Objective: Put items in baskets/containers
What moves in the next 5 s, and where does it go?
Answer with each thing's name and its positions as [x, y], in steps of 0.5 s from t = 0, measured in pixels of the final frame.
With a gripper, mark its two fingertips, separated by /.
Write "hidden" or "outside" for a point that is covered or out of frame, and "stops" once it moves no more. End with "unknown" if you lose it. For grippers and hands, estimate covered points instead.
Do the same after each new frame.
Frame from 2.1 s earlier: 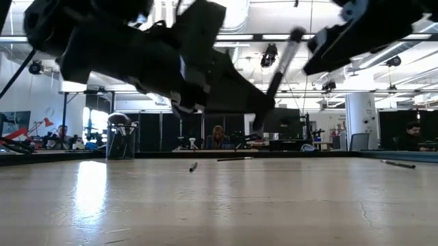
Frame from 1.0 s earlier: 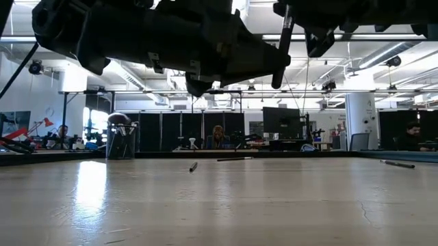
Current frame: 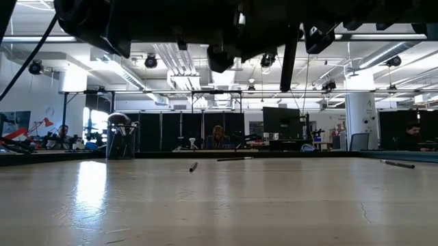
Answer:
thick black makeup brush: [292, 43] [283, 37] [245, 37] [178, 74] [148, 101] [124, 128] [124, 138] stops
robot's left gripper: [300, 32]/[311, 15] [301, 25]/[306, 16] [259, 23]/[261, 20] [177, 72]/[179, 71] [133, 97]/[135, 97] [128, 115]/[130, 115] [126, 119]/[136, 119] [156, 101]/[161, 99] [184, 120]/[185, 119] [194, 150]/[202, 148] [189, 161]/[198, 161]
robot's right gripper: outside outside outside/[281, 7] [301, 29]/[300, 30] [308, 50]/[307, 50] [307, 47]/[307, 47] [308, 48]/[307, 49] [314, 74]/[314, 74] [316, 81]/[315, 81] stops

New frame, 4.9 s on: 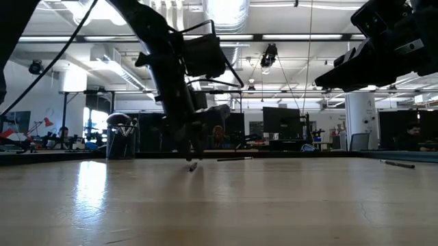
thin fine-tipped black brush: [194, 167] [165, 164] [163, 166] [163, 166] [163, 166] [164, 165] [177, 157] [207, 163] [223, 165] [240, 167] [256, 169]
robot's left gripper: [190, 158]/[200, 157] [190, 169]/[190, 169] [198, 143]/[198, 143] [190, 149]/[195, 148] [184, 163]/[190, 164] [192, 164]/[192, 164] [207, 147]/[207, 147] [240, 108]/[240, 108] [239, 111]/[239, 111] [218, 134]/[218, 134] [217, 140]/[223, 139]
robot's right gripper: [317, 83]/[317, 83] [317, 83]/[316, 83] [317, 83]/[317, 84] [317, 83]/[317, 83] [317, 83]/[317, 83] [317, 83]/[317, 83] [319, 87]/[318, 87] [319, 84]/[319, 84] [312, 95]/[308, 98] [305, 133]/[299, 134] [293, 175]/[288, 174]

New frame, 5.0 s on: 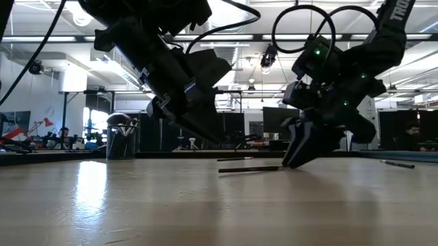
thin fine-tipped black brush: [256, 169] [255, 169] [247, 168] [249, 167] [250, 167] [249, 167] [248, 167] [248, 168] [253, 171] [257, 174] [256, 176]
robot's left gripper: [217, 140]/[223, 139] [214, 145]/[220, 143] [217, 143]/[224, 140] [205, 151]/[210, 150] [205, 151]/[210, 151] [205, 151]/[210, 151] [205, 151]/[210, 151] [210, 144]/[215, 143] [225, 132]/[230, 129] [220, 135]/[225, 131] [220, 135]/[224, 132]
robot's right gripper: [293, 175]/[288, 174] [290, 173]/[289, 173] [288, 164]/[288, 164] [287, 165]/[287, 165] [288, 166]/[285, 165] [283, 162]/[281, 162] [283, 174]/[281, 173] [281, 169]/[281, 169] [274, 146]/[274, 146] [314, 167]/[307, 166] [312, 183]/[307, 182]

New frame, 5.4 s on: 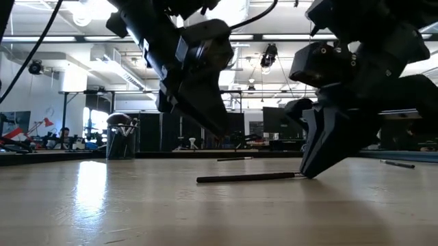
thin fine-tipped black brush: [256, 177] [241, 167] [225, 157] [230, 172] [234, 176] [236, 176] [238, 176] [240, 175] [243, 175] [246, 174] [242, 160]
robot's left gripper: [221, 134]/[226, 129] [228, 124]/[233, 117] [229, 139]/[235, 132] [232, 142]/[238, 136] [162, 178]/[161, 177] [187, 168]/[188, 168] [178, 196]/[178, 196] [176, 202]/[176, 202] [177, 202]/[177, 202] [184, 183]/[184, 183] [208, 140]/[213, 133]
robot's right gripper: [307, 176]/[306, 176] [281, 150]/[281, 149] [270, 131]/[270, 131] [268, 130]/[268, 130] [294, 154]/[291, 153] [295, 156]/[287, 153] [296, 158]/[288, 155] [302, 168]/[291, 165] [296, 186]/[290, 184] [294, 183]/[294, 183] [293, 158]/[293, 158]

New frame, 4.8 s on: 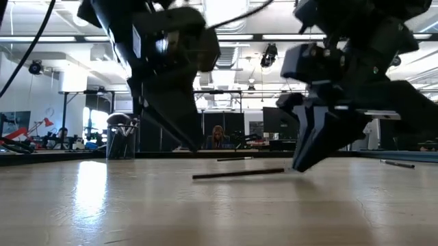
thin fine-tipped black brush: [248, 174] [233, 141] [231, 132] [244, 99] [264, 51] [274, 34] [273, 35] [272, 36] [242, 47] [190, 67] [138, 87]
robot's left gripper: [196, 146]/[200, 142] [213, 137]/[218, 128] [208, 138]/[210, 135] [237, 122]/[237, 121] [262, 67]/[263, 66] [274, 44]/[275, 44] [276, 21]/[281, 12] [285, 3]/outside [263, 21]/[263, 21] [185, 63]/[185, 62] [135, 86]/[135, 86]
robot's right gripper: [299, 170]/[298, 170] [280, 138]/[280, 138] [274, 122]/[274, 122] [298, 92]/[294, 89] [299, 13]/[293, 29] outside outside outside outside [294, 14]/[294, 15] [285, 43]/[285, 43]

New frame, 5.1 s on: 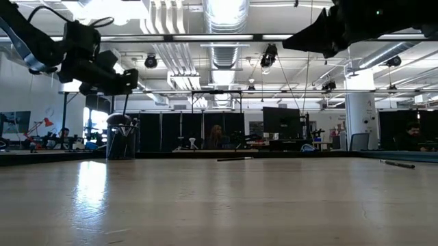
thin fine-tipped black brush: [128, 91] [127, 117] [126, 137] stops
black brush with silver ferrule: [398, 164] [398, 164] [398, 164] [398, 164] [398, 164] [398, 164] [398, 164] [392, 161] [380, 161] [367, 163] [364, 163]
robot's left gripper: [131, 91]/[131, 91] [133, 112]/[135, 112] [141, 106]/[145, 104] [176, 90]/[176, 89] [187, 102]/[187, 102] [187, 103]/[187, 103] [187, 103]/[187, 103] [187, 104]/[187, 104] [189, 100]/[189, 100] [200, 92]/[200, 87] [199, 96]/[200, 92]
robot's right gripper: [283, 45]/[283, 45] [277, 56]/[277, 56] [277, 87]/[277, 87] [316, 121]/[316, 121] [368, 143]/[371, 143] [374, 155]/[384, 155] [377, 165]/[383, 165] [372, 164]/[373, 164] [309, 117]/[309, 117] [337, 142]/[340, 143] [332, 164]/[338, 164]

